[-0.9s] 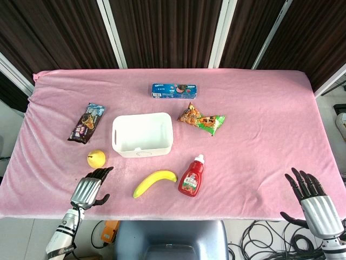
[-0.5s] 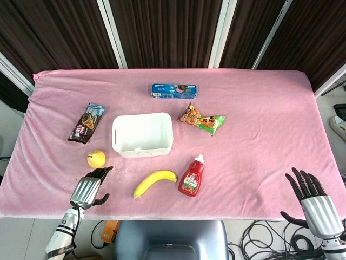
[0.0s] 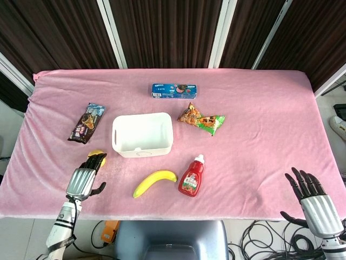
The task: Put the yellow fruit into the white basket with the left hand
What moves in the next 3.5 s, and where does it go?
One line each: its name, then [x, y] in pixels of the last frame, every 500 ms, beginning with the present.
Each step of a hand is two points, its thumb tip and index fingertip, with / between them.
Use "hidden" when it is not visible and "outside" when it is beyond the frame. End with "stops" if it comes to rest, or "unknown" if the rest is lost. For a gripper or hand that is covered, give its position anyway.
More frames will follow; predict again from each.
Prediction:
yellow pear: [96, 159] [96, 159] [96, 157] [95, 153] [99, 138] [128, 135] [150, 135] [160, 132]
left robot hand: [104, 183]/[106, 154] [98, 171]/[97, 142] [99, 166]/[97, 146] [98, 161]/[97, 143] [101, 149]/[101, 127] [127, 145]/[125, 116] [126, 149]/[125, 118] [83, 177]/[85, 145]

